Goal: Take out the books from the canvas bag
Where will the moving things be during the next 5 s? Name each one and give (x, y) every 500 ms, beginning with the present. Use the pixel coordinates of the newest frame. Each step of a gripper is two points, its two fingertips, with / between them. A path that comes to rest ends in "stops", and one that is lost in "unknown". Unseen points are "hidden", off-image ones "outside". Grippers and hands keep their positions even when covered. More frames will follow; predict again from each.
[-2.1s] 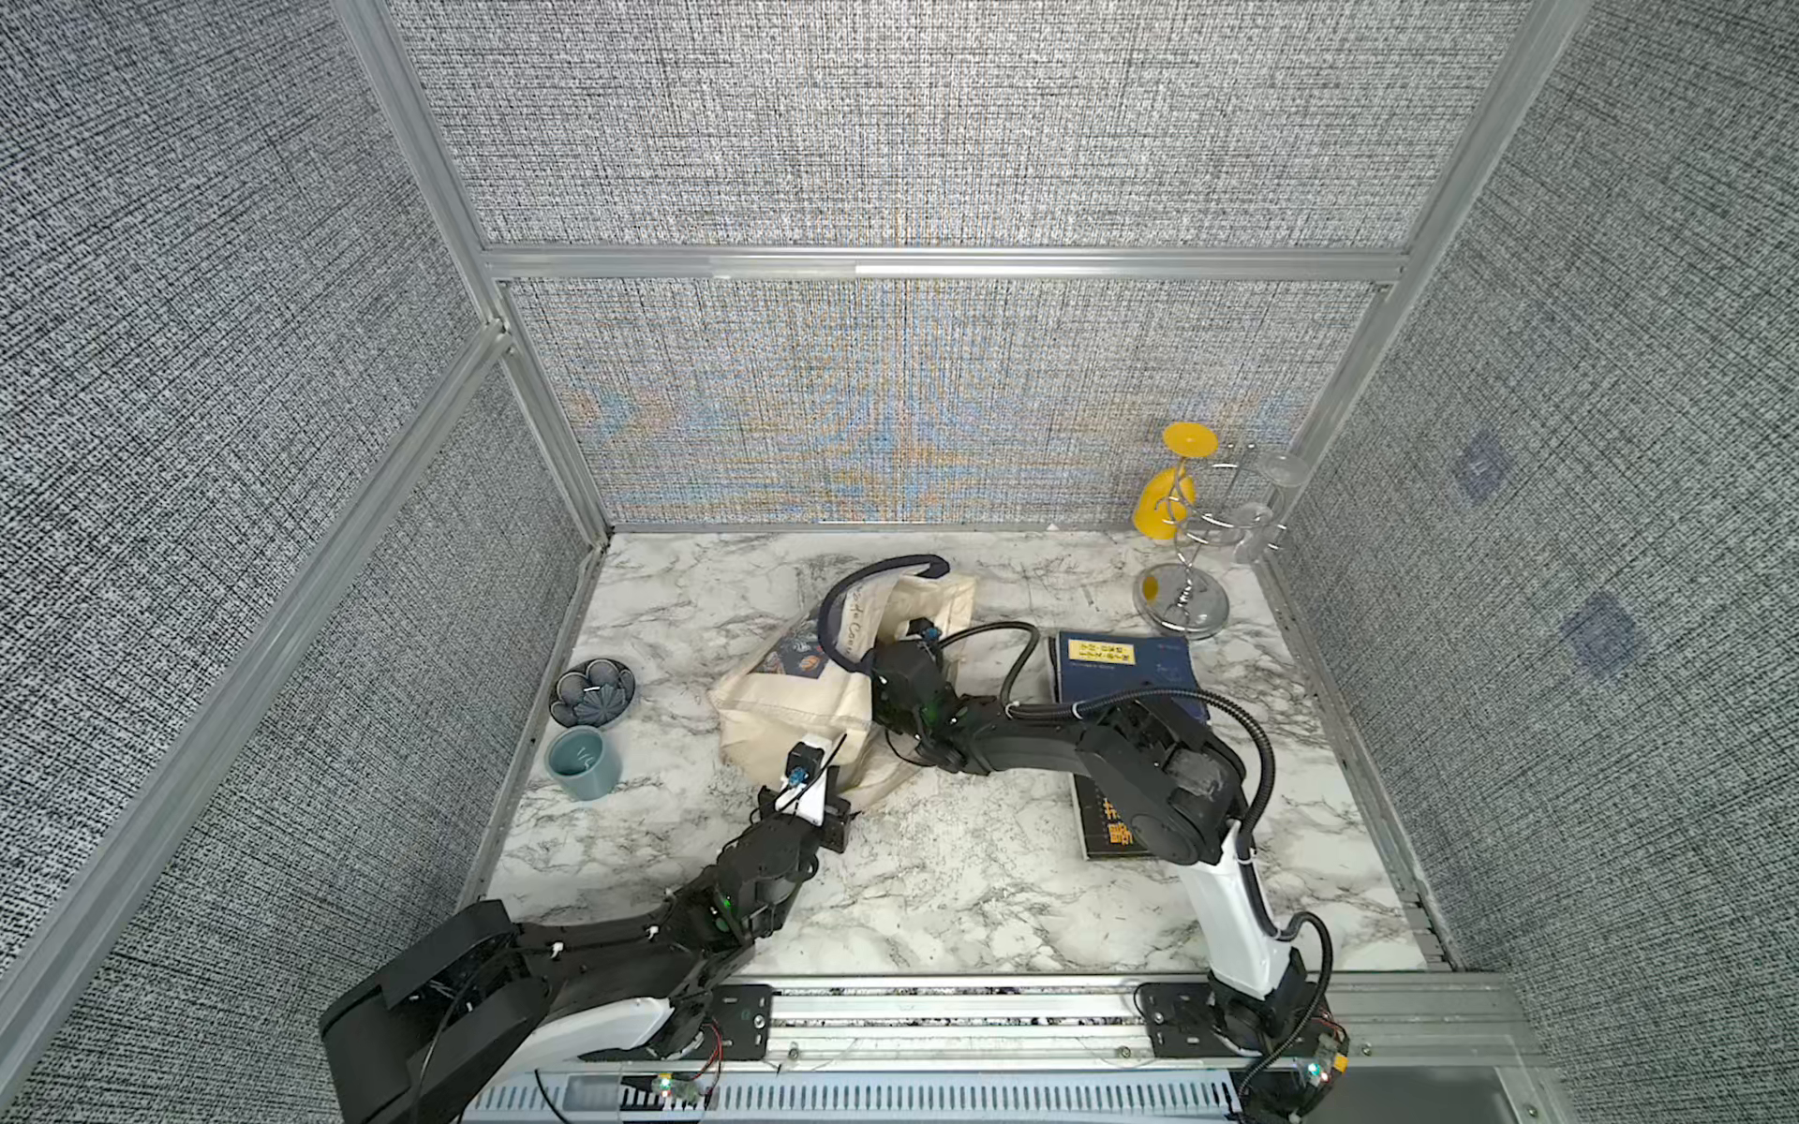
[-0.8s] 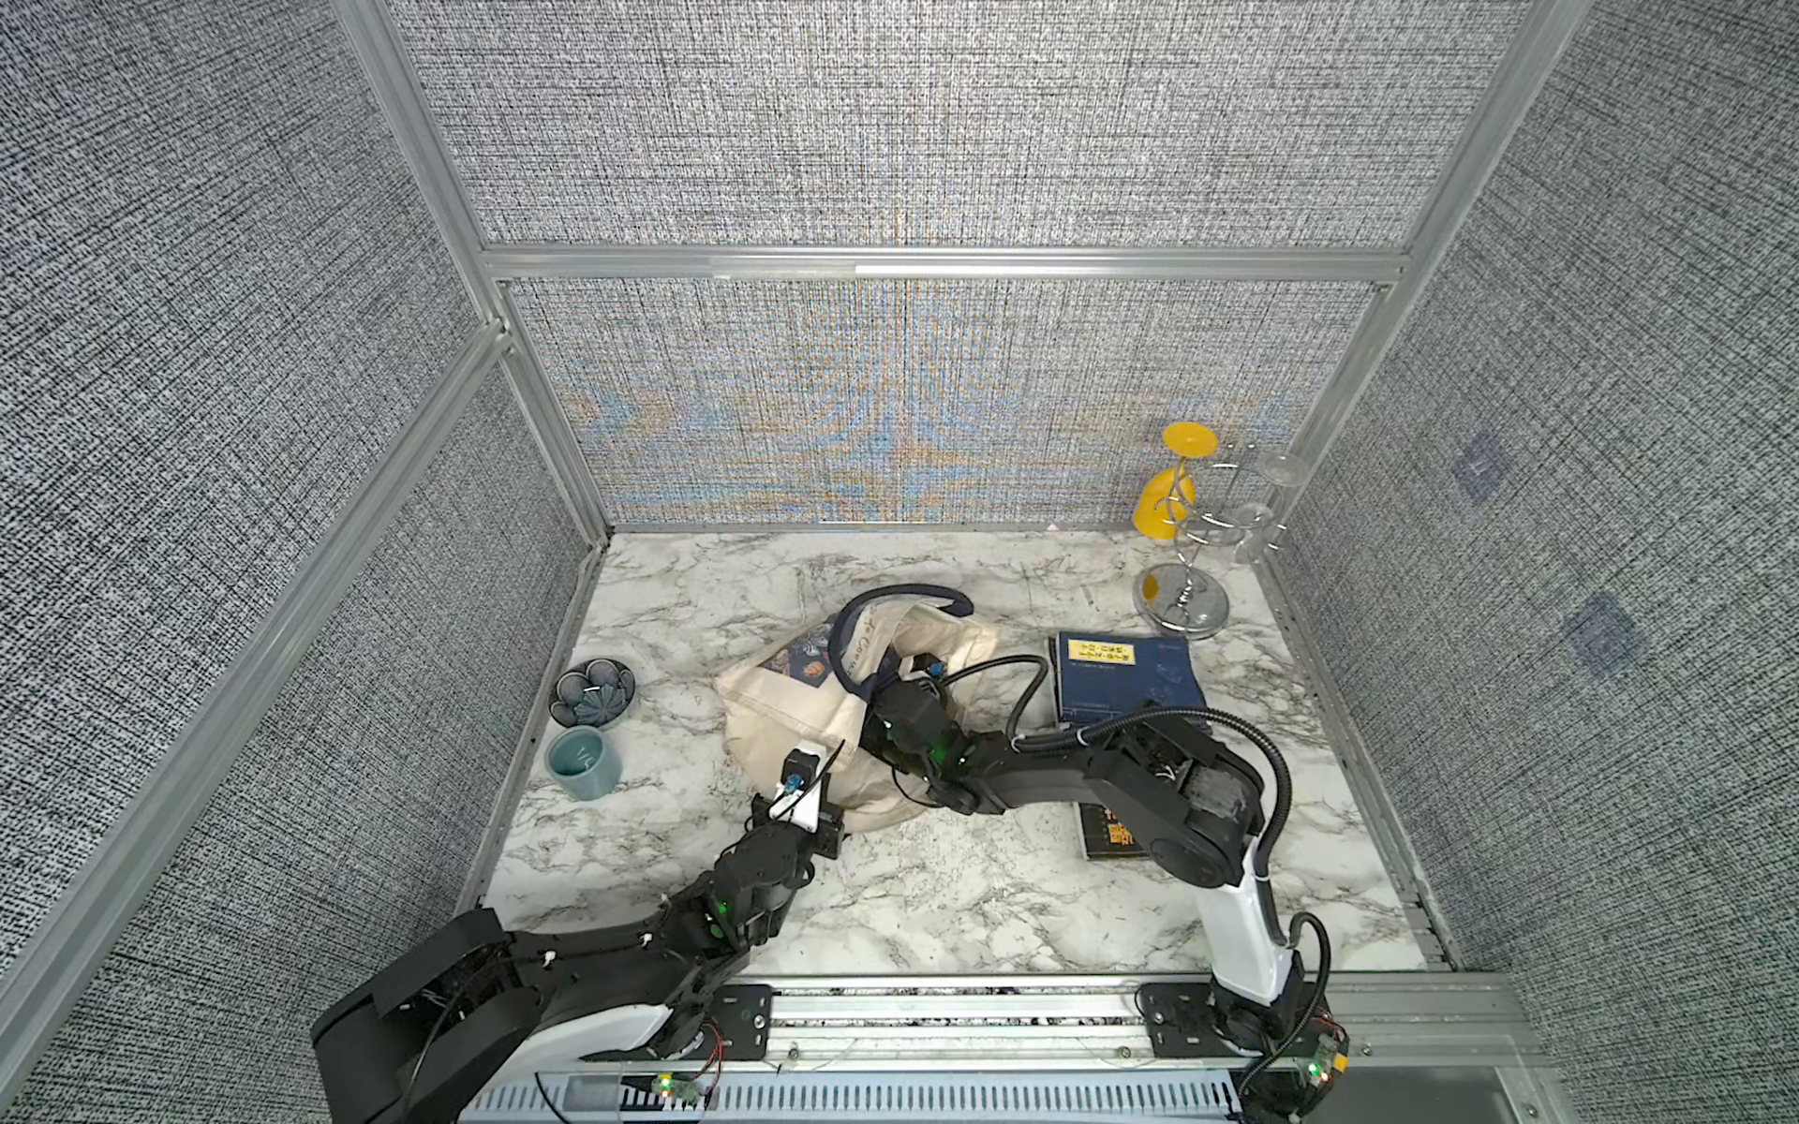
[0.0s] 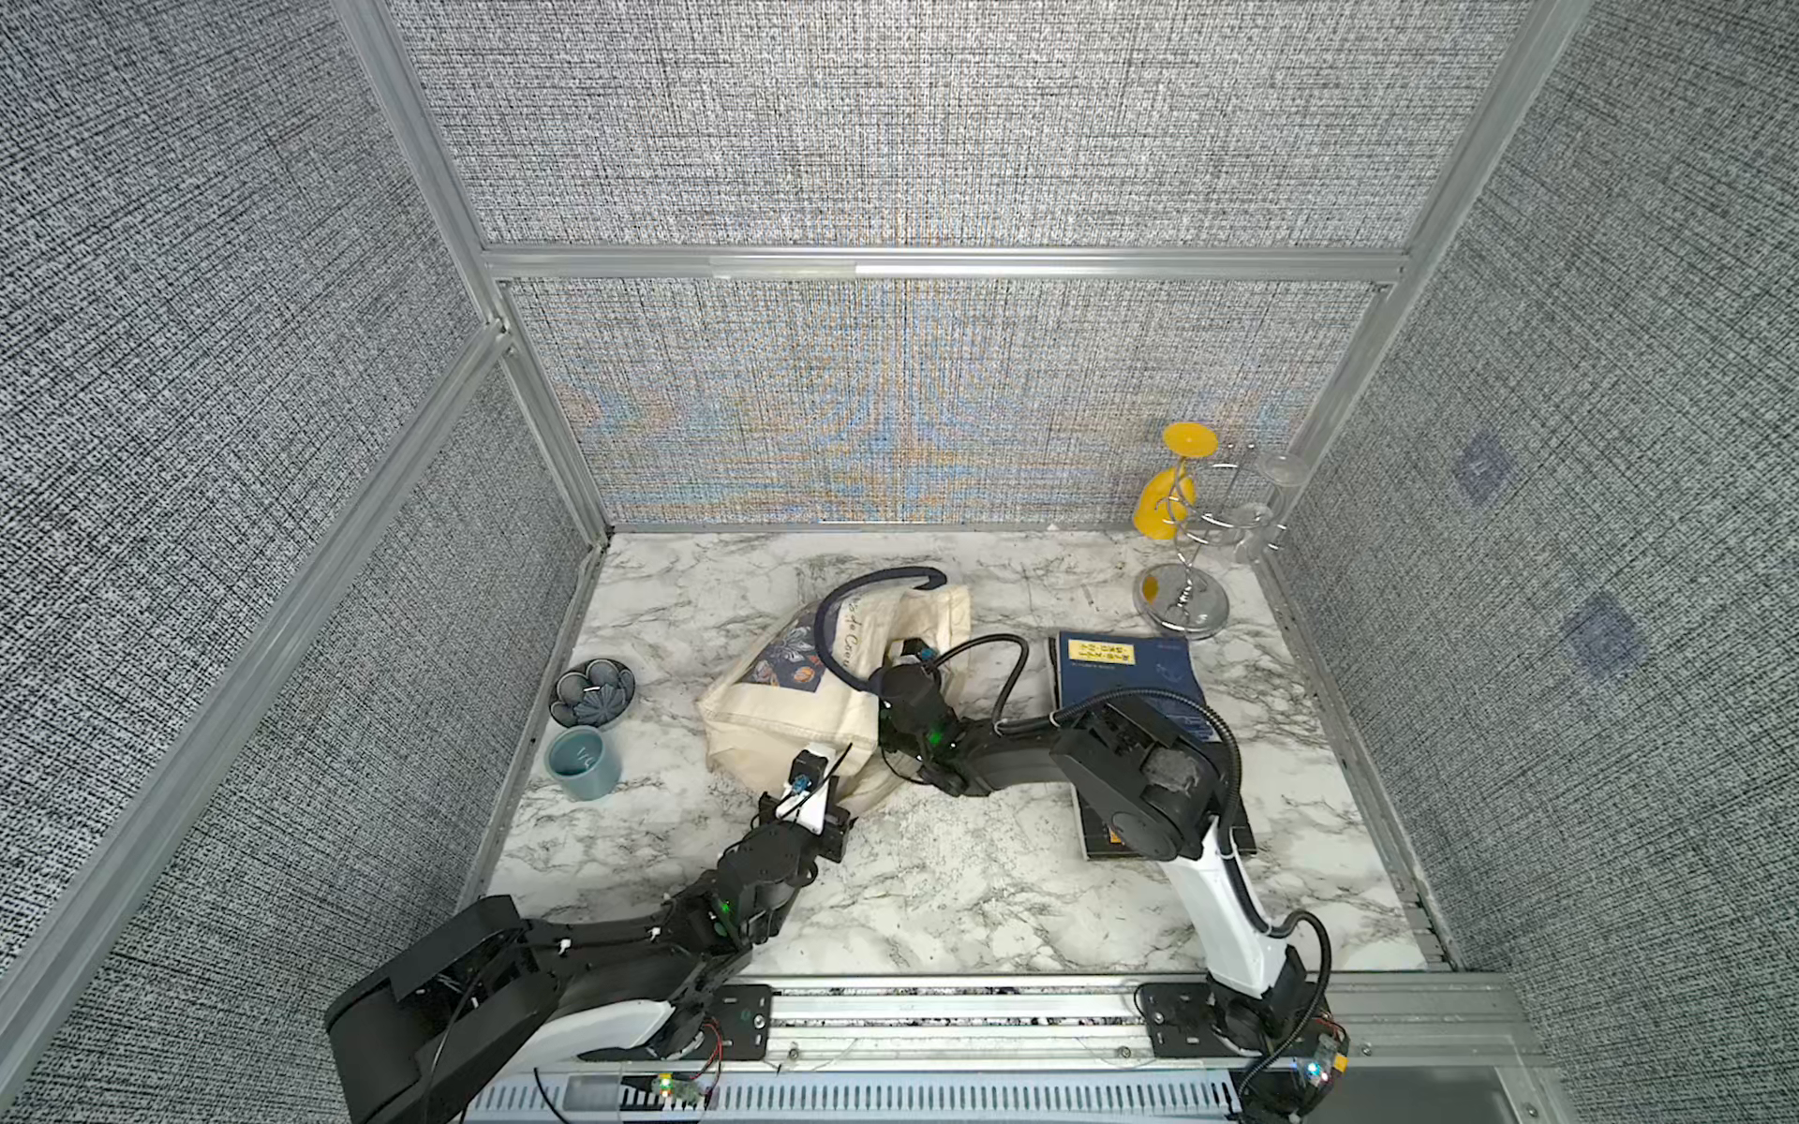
blue book with white barcodes: hidden hidden hidden hidden (874, 697) (874, 697) (890, 701) (912, 706) (978, 701) (1118, 735) (1186, 785)
robot's right gripper: (837, 693)/(843, 697) (839, 683)/(842, 686) (861, 679)/(862, 680) (880, 694)/(883, 696) (875, 709)/(898, 728) (859, 697)/(873, 709) (869, 692)/(871, 693) (915, 699)/(918, 700) (998, 693)/(1000, 694) (1145, 742)/(1148, 745) (1214, 795)/(1217, 798)

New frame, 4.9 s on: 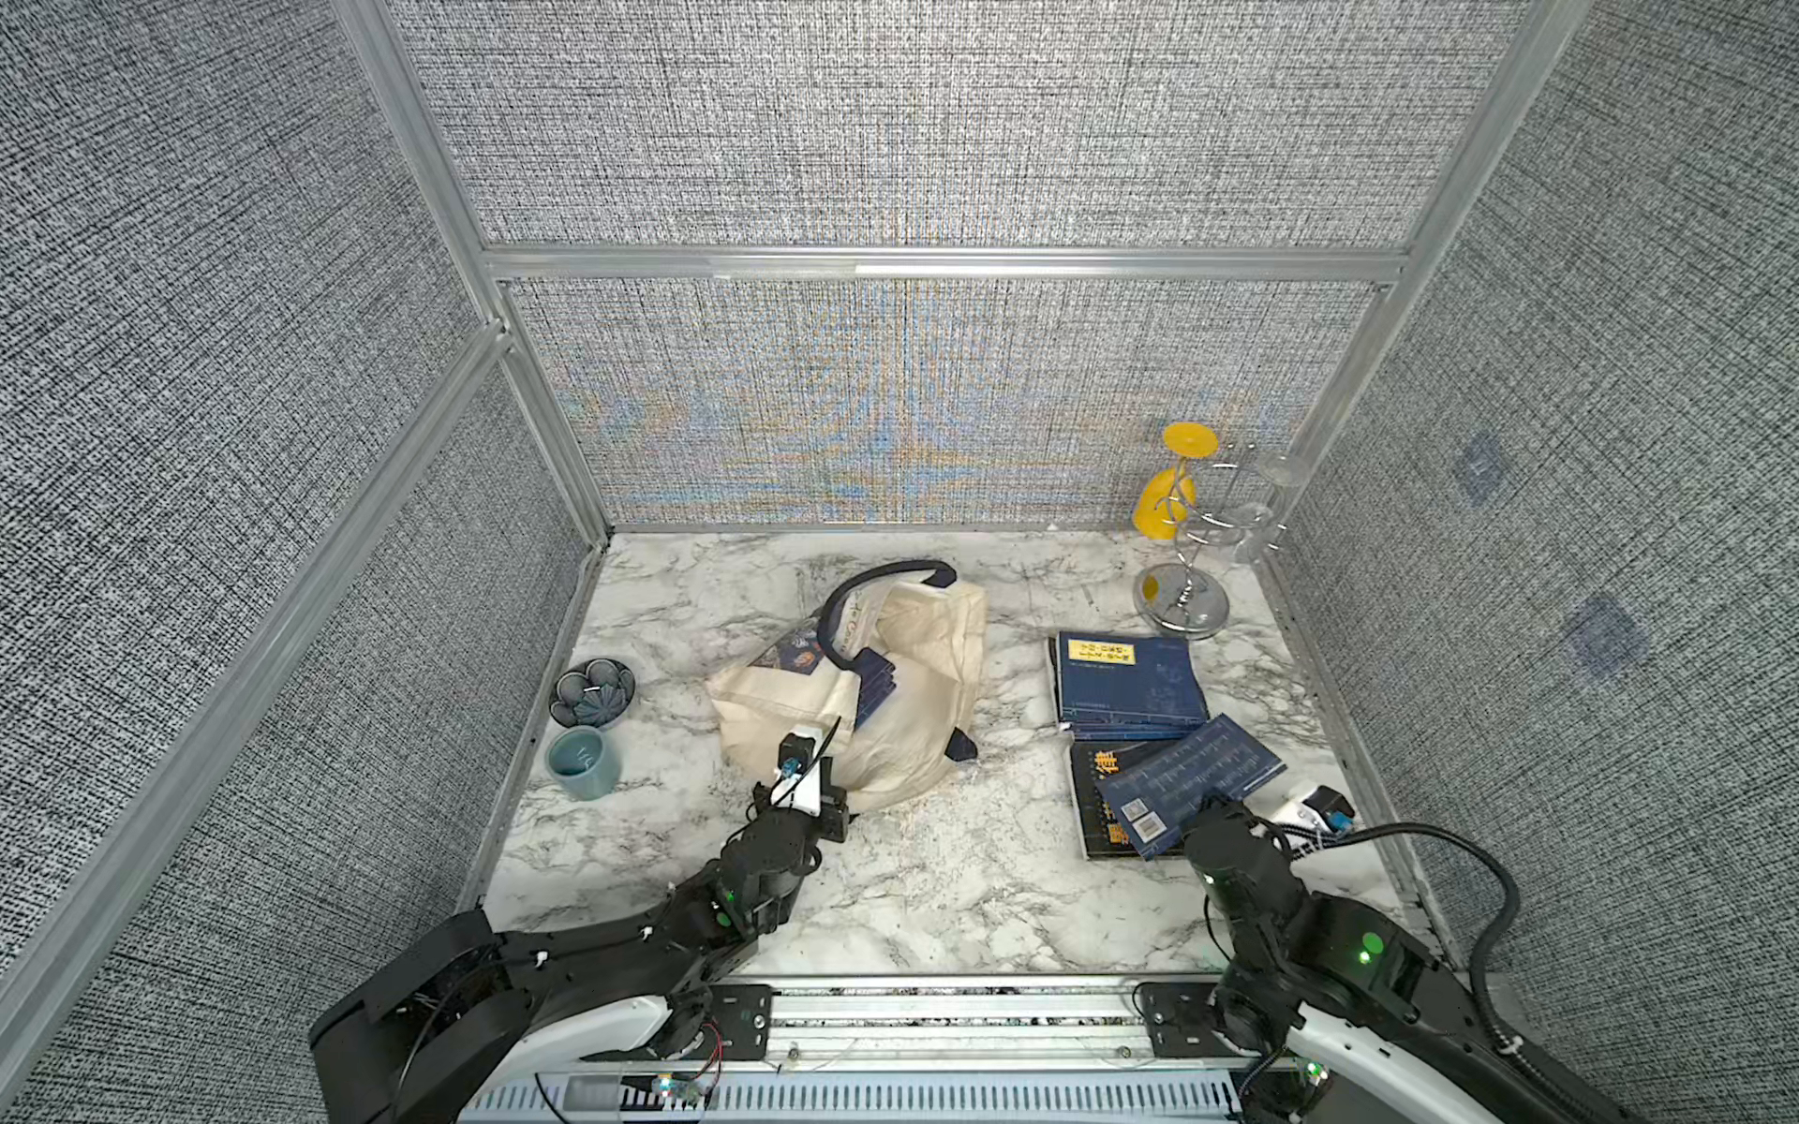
cream canvas bag: (849, 694) (849, 694) (849, 694) (849, 694) (850, 697) (853, 703) (858, 719) (860, 727) (864, 721) (891, 702) (894, 691)
blue book with white barcodes: (1189, 784) (1165, 792) (1149, 795) (1138, 795) stops
purple book with yellow label: (849, 686) (849, 686) (849, 686) (849, 686) (847, 684) (846, 683) hidden hidden hidden (888, 666) (897, 655)
robot's left gripper: (828, 745)/(832, 746) (830, 746)/(833, 747) (829, 746)/(833, 747) (830, 746)/(834, 747) (828, 746)/(832, 747) (777, 726)/(854, 732) (772, 712)/(853, 716) (868, 666)/(939, 704) (864, 654)/(865, 654) (893, 605)/(895, 606) (890, 569)/(892, 570)
robot's right gripper: (1210, 793)/(1212, 796) (1188, 816)/(1190, 820) (1149, 779)/(1172, 840) (1127, 786)/(1161, 849) (1128, 756)/(1167, 810) (1049, 701)/(1107, 728) (1029, 691)/(1086, 713) (1055, 680)/(1110, 699) (1042, 708)/(1092, 720) (944, 730)/(987, 740) (872, 720)/(917, 749)

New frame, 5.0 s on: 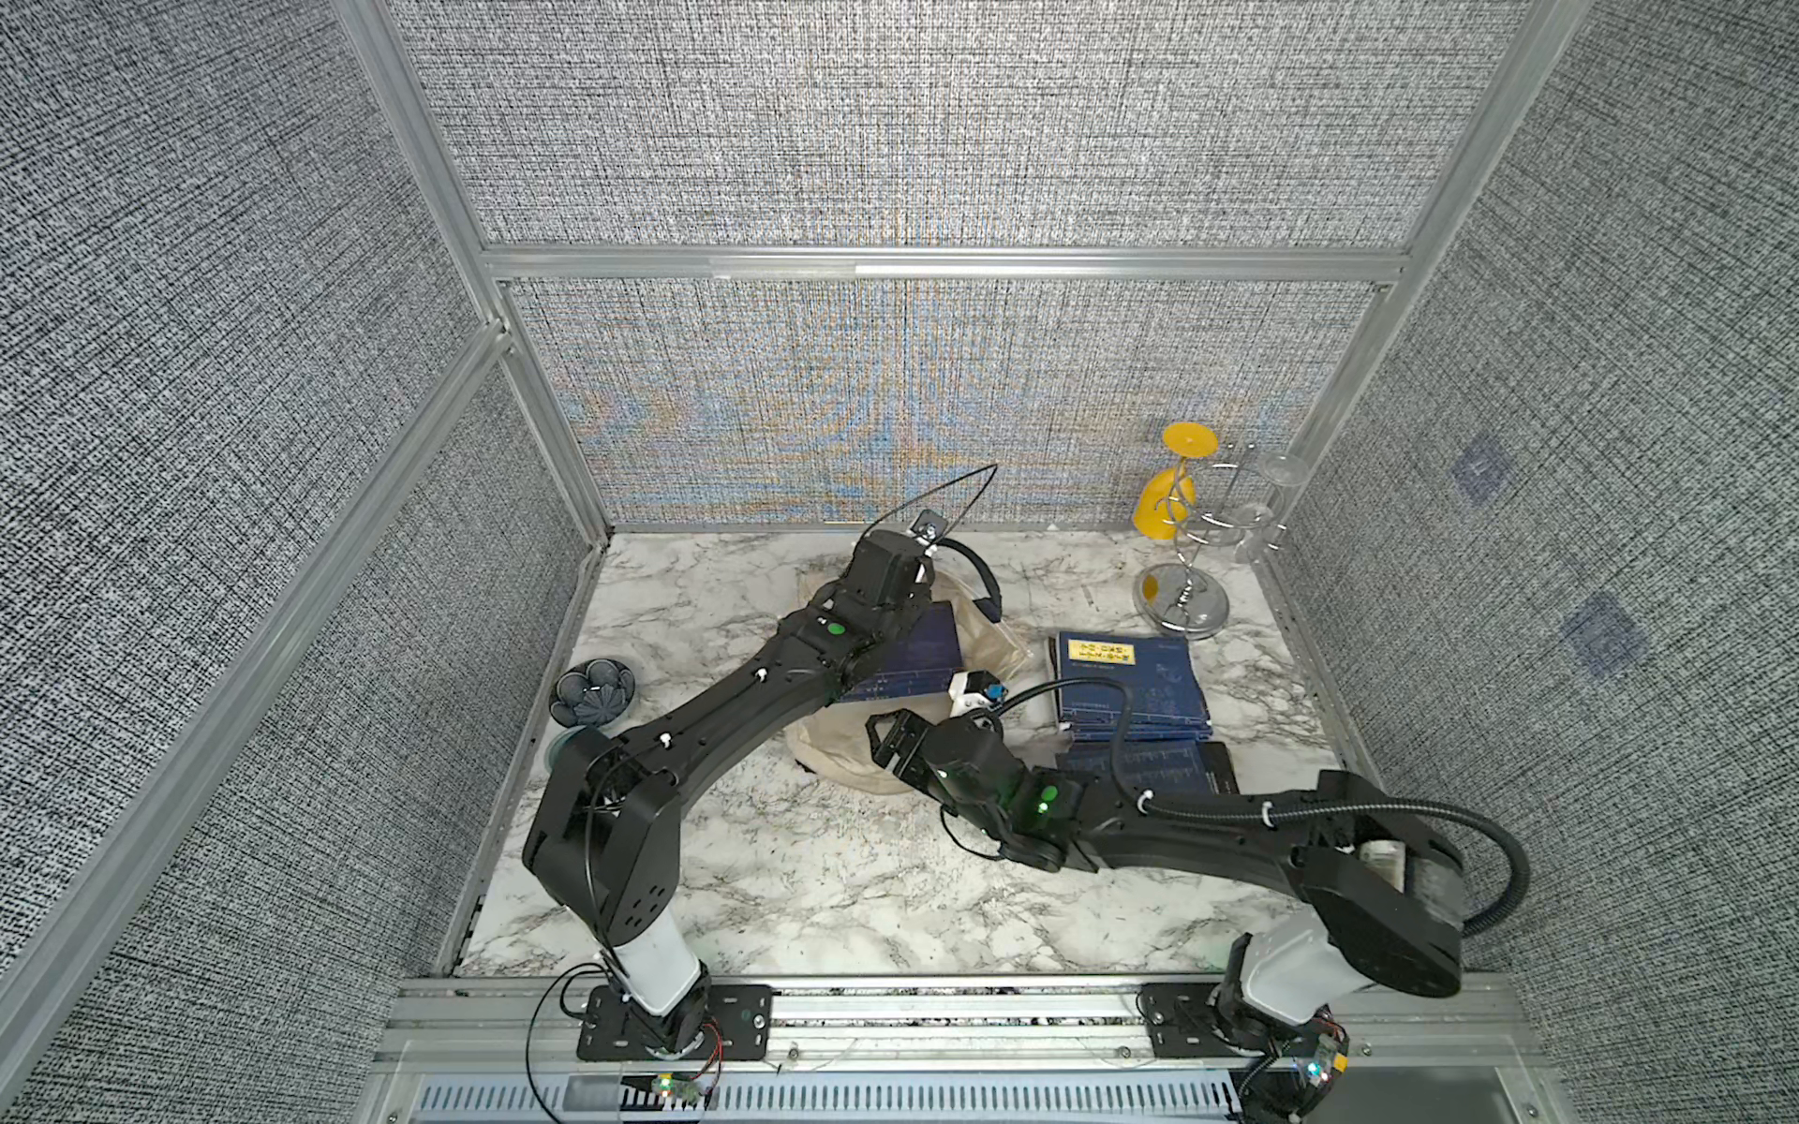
robot's right gripper: (872, 720)/(917, 749) (870, 690)/(904, 724) (873, 693)/(903, 717) (872, 684)/(888, 696) (877, 699)/(903, 718) (887, 722)/(917, 748) (893, 699)/(917, 719) (900, 695)/(910, 702) (902, 678)/(913, 687) stops

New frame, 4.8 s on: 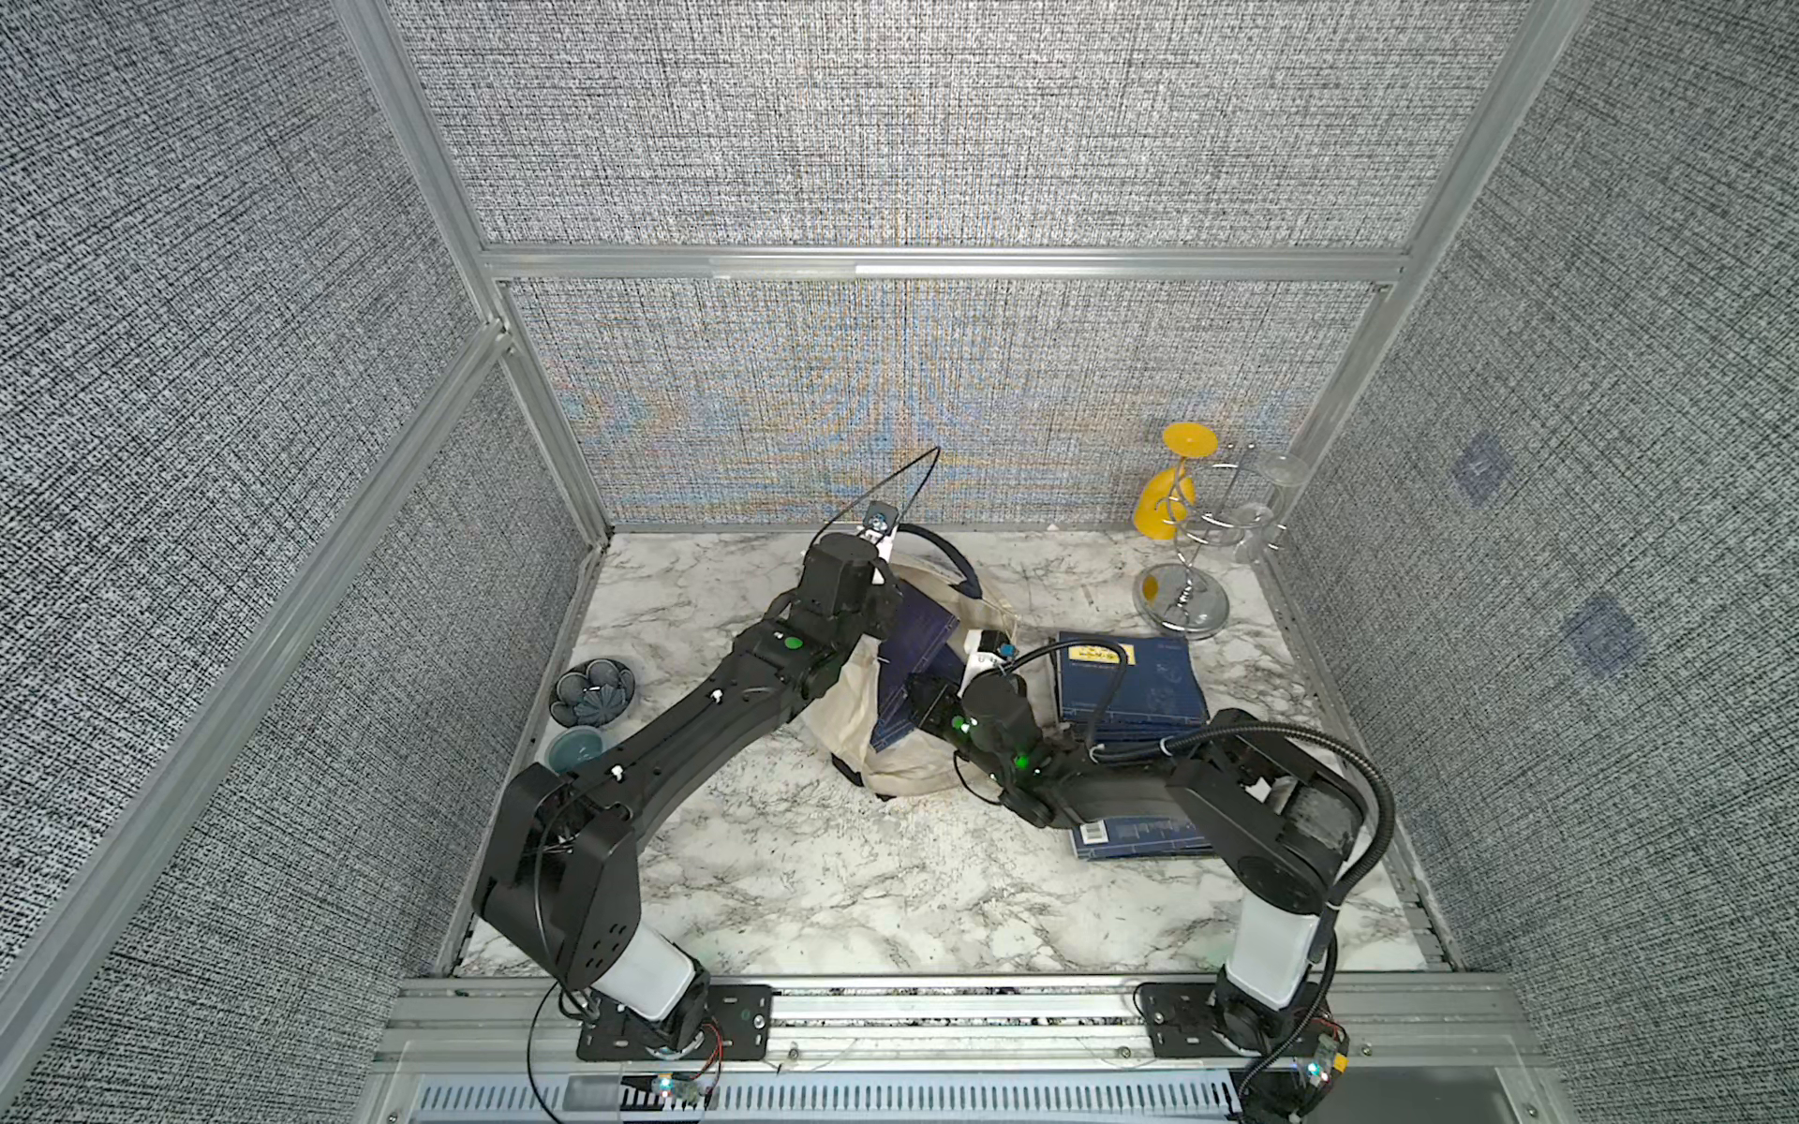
purple book with yellow label: (916, 655) (916, 655) (947, 652) (1052, 633) (1142, 649) (1144, 666) (1135, 666) stops
robot's right gripper: (908, 678)/(909, 678) (924, 684)/(926, 684) (975, 677)/(976, 677) (1084, 666)/(1085, 666) (1154, 691)/(1155, 692) (1146, 698)/(1146, 699) (1130, 700)/(1131, 704) (1119, 689)/(1120, 711) (1116, 679)/(1127, 721) (997, 681)/(1026, 712) (908, 707)/(943, 732)

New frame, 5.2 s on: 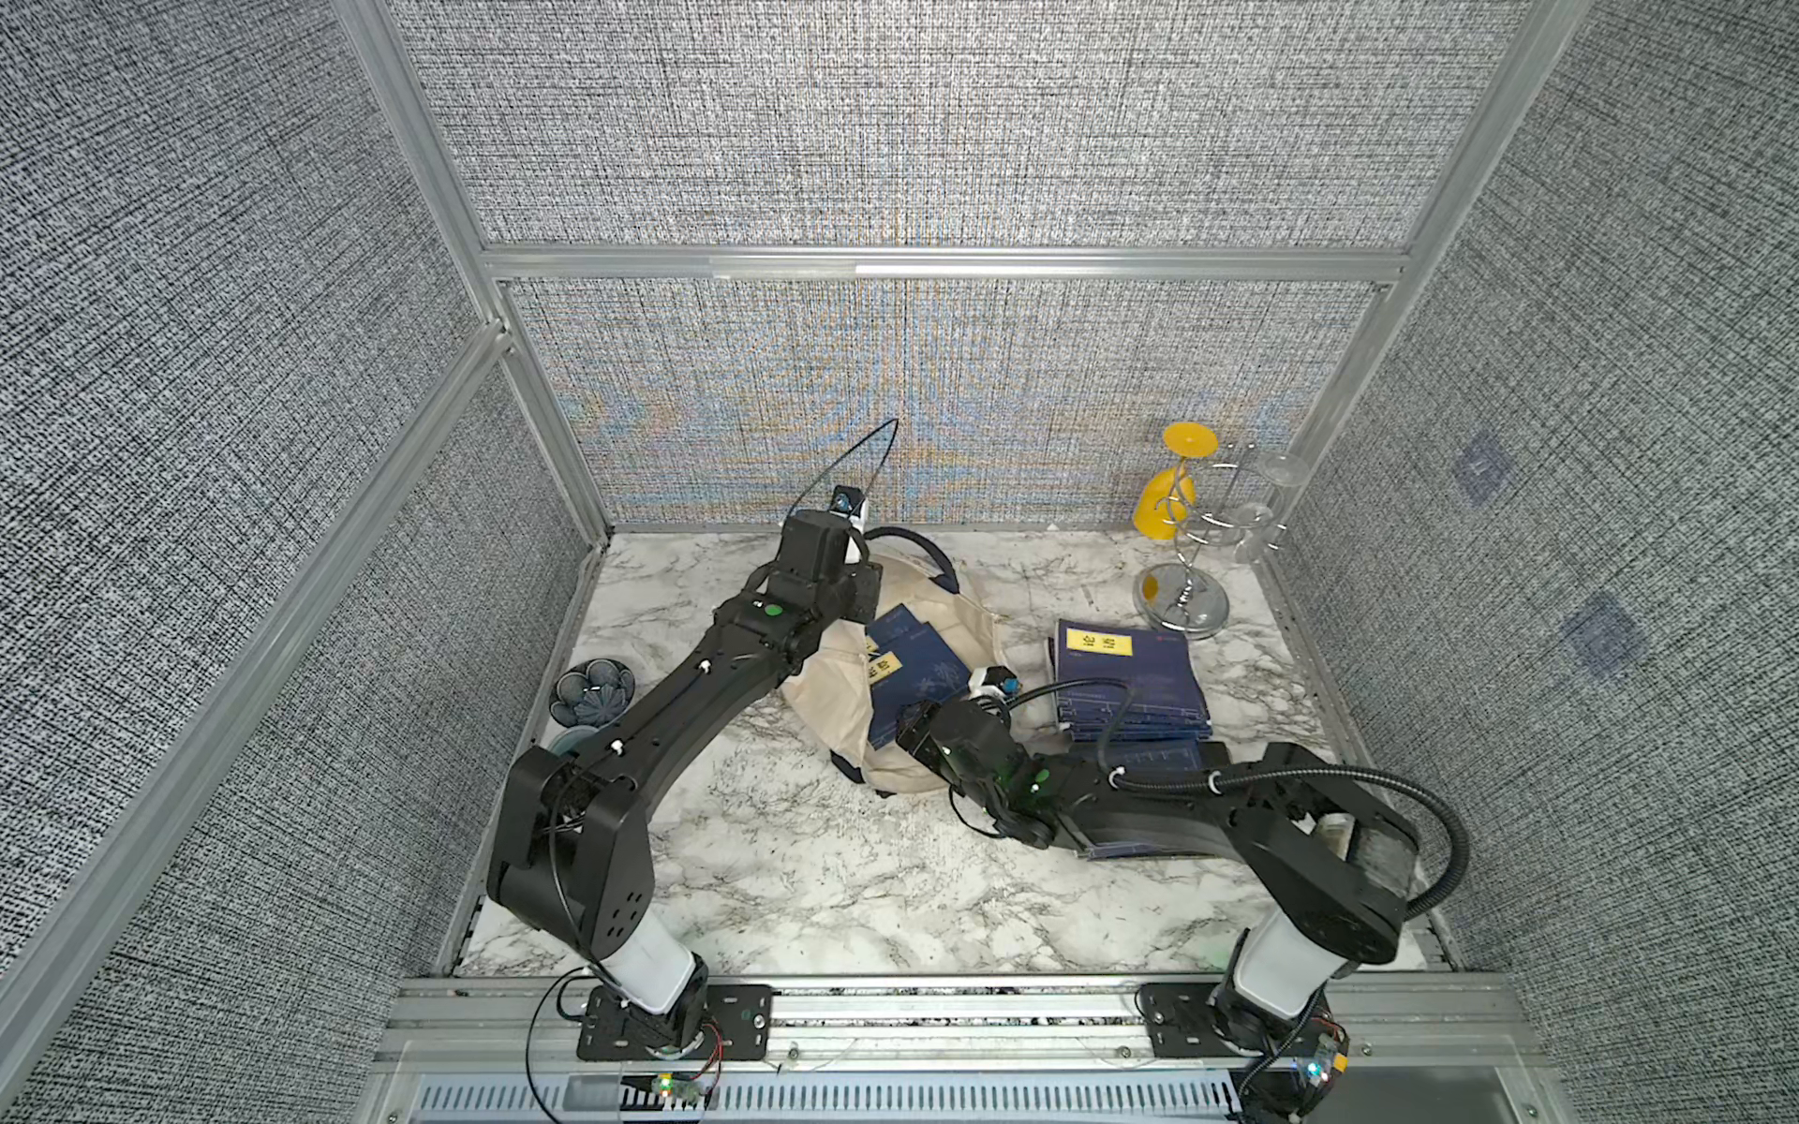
blue book with yellow label: (905, 674) (902, 672) (897, 666) (894, 658) (891, 651) (891, 649) stops
robot's right gripper: (899, 709)/(934, 735) (898, 710)/(930, 738) (897, 704)/(923, 727) (887, 692)/(910, 710) (884, 689)/(905, 705) (882, 682)/(896, 690) (879, 668)/(892, 677) (874, 657)/(886, 664) (882, 656)/(883, 657) (895, 667)/(897, 668) (902, 660)/(904, 661)

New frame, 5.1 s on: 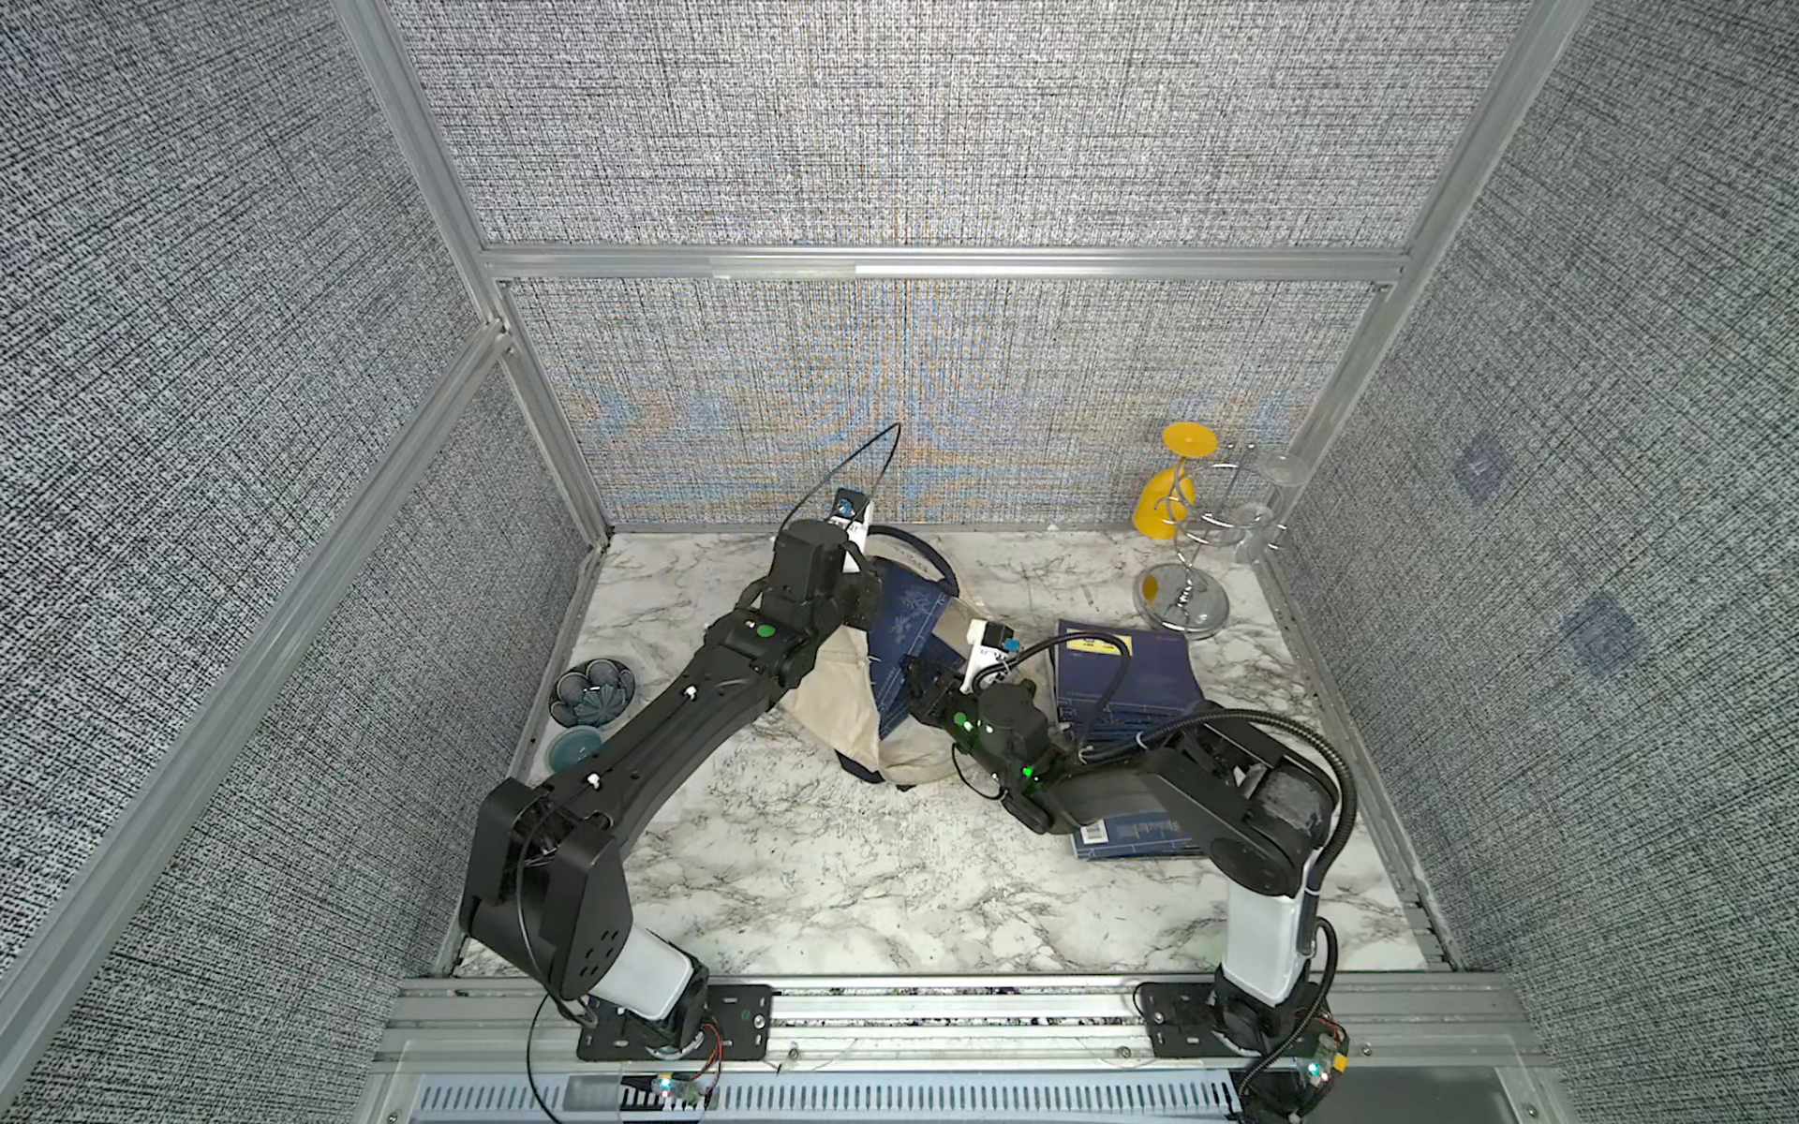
blue book with yellow label: (899, 638) (907, 638) (916, 638) (931, 636) (973, 623) (1073, 636) (1150, 691) (1158, 739) (1151, 761) (1145, 774) (1141, 781)
robot's right gripper: (904, 658)/(906, 659) (918, 659)/(919, 660) (935, 662)/(936, 663) (954, 662)/(955, 662) (1000, 649)/(1002, 649) (1096, 663)/(1098, 664) (1162, 722)/(1164, 724) (1165, 768)/(1166, 771) (1157, 779)/(1160, 786) (1162, 783)/(1171, 800) (1111, 738)/(1137, 760)

